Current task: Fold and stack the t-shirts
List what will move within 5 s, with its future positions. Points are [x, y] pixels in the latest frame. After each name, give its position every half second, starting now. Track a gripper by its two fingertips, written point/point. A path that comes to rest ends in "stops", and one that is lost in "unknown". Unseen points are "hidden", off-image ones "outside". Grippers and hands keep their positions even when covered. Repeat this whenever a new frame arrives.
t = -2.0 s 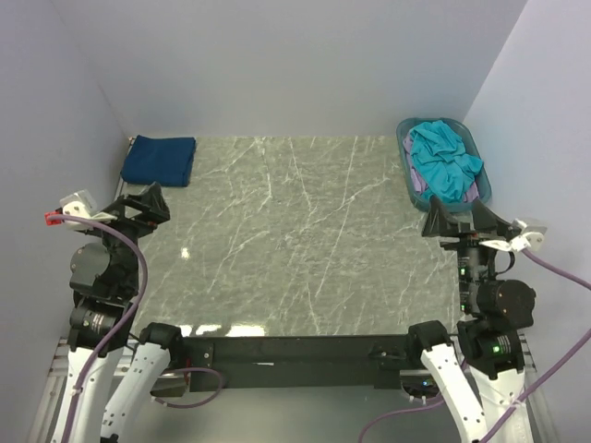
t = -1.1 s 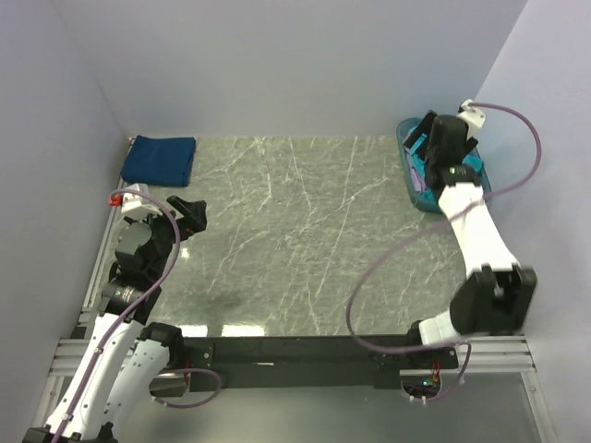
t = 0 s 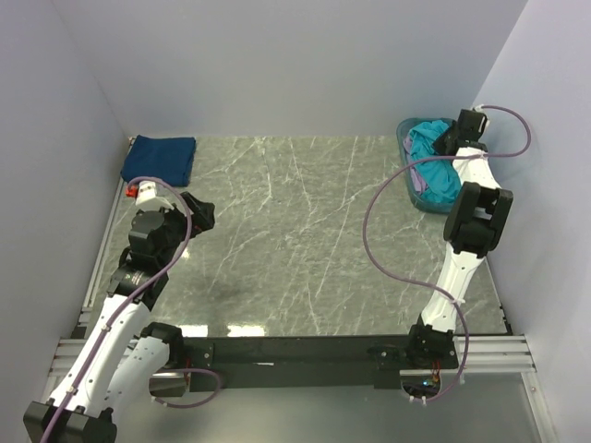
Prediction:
teal t-shirt: [442, 162] [432, 151] [321, 212] [276, 230] [275, 231] [275, 231] [263, 228] [251, 224] stops
robot's left gripper: [184, 214]/[212, 204] [181, 212]/[208, 202] [176, 214]/[204, 203] [170, 215]/[198, 201] [243, 202]/[273, 206] [271, 207]/[293, 217] [247, 186]/[247, 186] [188, 182]/[190, 181] [181, 177]/[211, 166] [213, 254]/[245, 249] [230, 281]/[260, 285]
robot's right gripper: [434, 146]/[434, 146] [379, 122]/[379, 122] [238, 240]/[238, 240] [280, 226]/[290, 221] [342, 215]/[352, 217] [337, 219]/[346, 221] [338, 230]/[346, 232] [338, 227]/[347, 229] [346, 228]/[360, 232] [341, 230]/[353, 236] [341, 228]/[352, 234]

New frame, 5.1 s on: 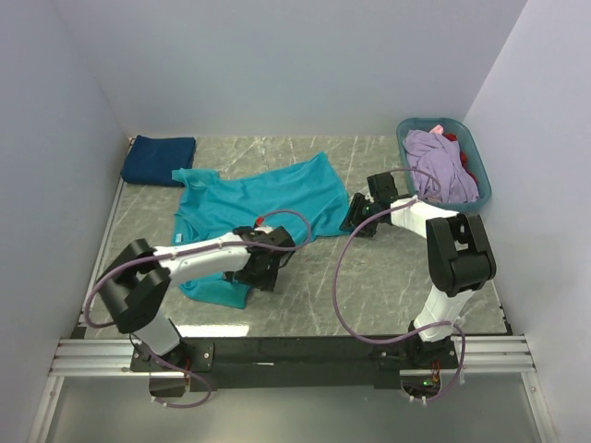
teal t-shirt: [254, 224] [253, 216] [251, 208] [260, 211] stops
robot's left gripper: [232, 281]/[261, 288] [238, 286]/[238, 286] [230, 254]/[230, 254] [230, 269]/[230, 269] [236, 267]/[236, 267] [235, 267]/[235, 267] [236, 271]/[236, 271] [242, 264]/[242, 264] [237, 257]/[237, 257] stops
robot's right gripper: [341, 228]/[352, 233] [341, 226]/[350, 230] [345, 189]/[345, 189] [366, 185]/[376, 190] [344, 223]/[357, 230] [343, 219]/[343, 219] [362, 185]/[362, 185] [327, 190]/[339, 192] [341, 174]/[346, 178] [335, 183]/[340, 188] [333, 184]/[336, 188]

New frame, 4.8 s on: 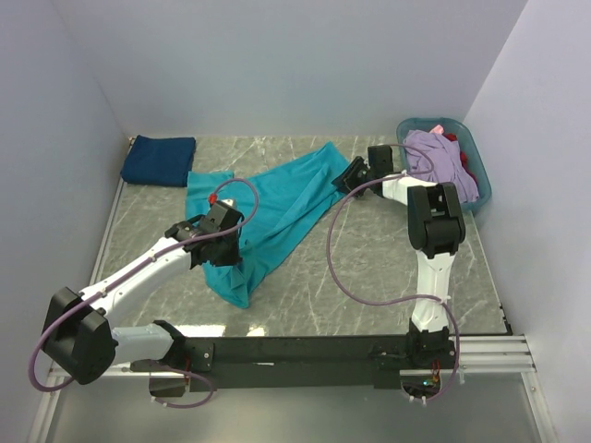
teal t-shirt: [263, 214] [263, 214] [274, 214] [281, 230] [287, 246] [288, 247] [288, 250] [289, 251] [292, 254] stops
robot's left gripper: [237, 261]/[237, 261] [239, 264]/[239, 264] [259, 274]/[259, 274] [269, 303]/[269, 303] [266, 331]/[270, 333] [267, 315]/[291, 329] [262, 294]/[285, 299] [217, 265]/[235, 256] [213, 267]/[228, 260] [206, 237]/[227, 228] [220, 231]/[239, 224]
robot's right gripper: [333, 183]/[338, 188] [339, 186]/[339, 186] [379, 187]/[379, 187] [402, 234]/[402, 234] [406, 267]/[407, 268] [401, 248]/[414, 257] [381, 241]/[392, 247] [379, 251]/[389, 257] [390, 261]/[399, 270] [389, 232]/[398, 239] [348, 199]/[354, 203]

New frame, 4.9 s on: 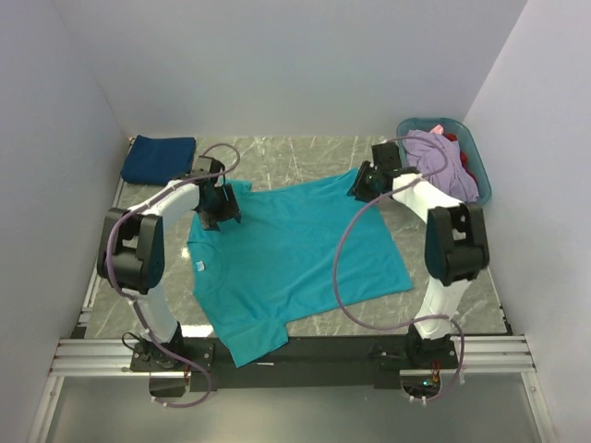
teal t-shirt: [290, 258] [290, 258] [290, 263] [290, 269] [290, 269] [290, 269] [290, 269] [290, 269] [290, 268] [291, 259] [289, 257]
robot's left gripper: [220, 229]/[239, 221] [219, 234]/[238, 227] [219, 237]/[239, 230] [204, 246]/[227, 237] [192, 228]/[210, 220] [192, 224]/[209, 217] [195, 221]/[204, 217] [200, 218]/[201, 217] [202, 214]/[202, 214] [206, 201]/[206, 201] [207, 197]/[207, 197]
robot's right gripper: [349, 194]/[355, 198] [357, 207]/[363, 211] [363, 227]/[369, 232] [369, 224]/[377, 228] [363, 200]/[370, 203] [358, 200]/[365, 203] [360, 199]/[367, 202] [359, 194]/[366, 197] [364, 194]/[364, 194] [372, 176]/[374, 177] [367, 173]/[373, 177]

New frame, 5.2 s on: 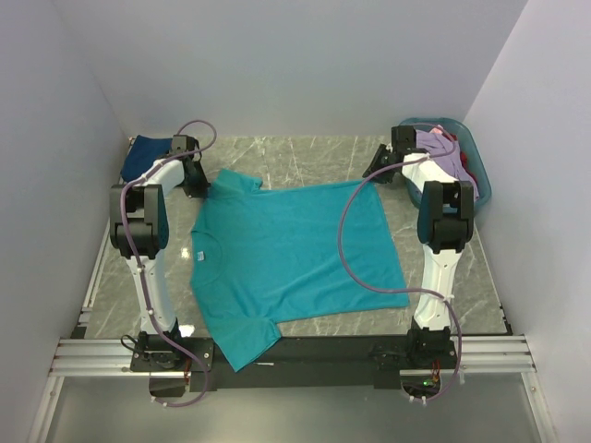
robot's right gripper: [363, 177]/[368, 179] [362, 180]/[366, 182] [363, 176]/[369, 180] [365, 172]/[372, 176] [369, 172]/[378, 171] [361, 179]/[369, 177] [365, 178]/[365, 178] [367, 176]/[367, 176] [373, 167]/[373, 167] [377, 175]/[377, 175] [387, 181]/[387, 181]

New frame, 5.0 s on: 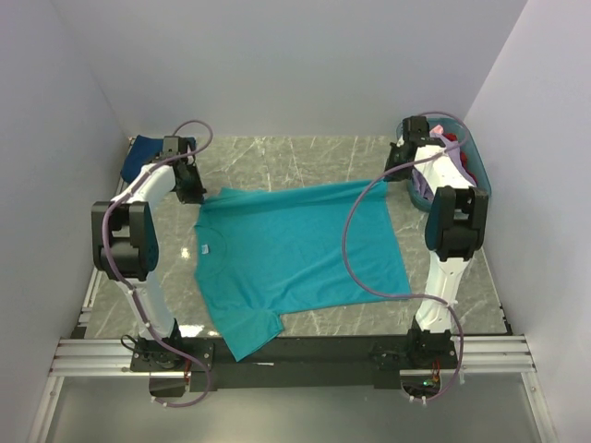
robot's left gripper: [203, 202]/[203, 202] [203, 216]/[203, 216] [204, 227]/[204, 227] [206, 233]/[206, 233] [192, 233]/[210, 223] [190, 210]/[214, 199] [192, 240]/[213, 230] [192, 243]/[213, 233] [184, 237]/[204, 225] [197, 215]/[216, 204] [213, 206]/[226, 200]
robot's right gripper: [386, 180]/[386, 180] [387, 193]/[387, 193] [388, 196]/[388, 196] [386, 202]/[386, 202] [385, 200]/[392, 203] [355, 186]/[369, 189] [287, 190]/[294, 191] [246, 220]/[252, 222] [248, 227]/[254, 229] [246, 222]/[253, 222] [247, 208]/[254, 208]

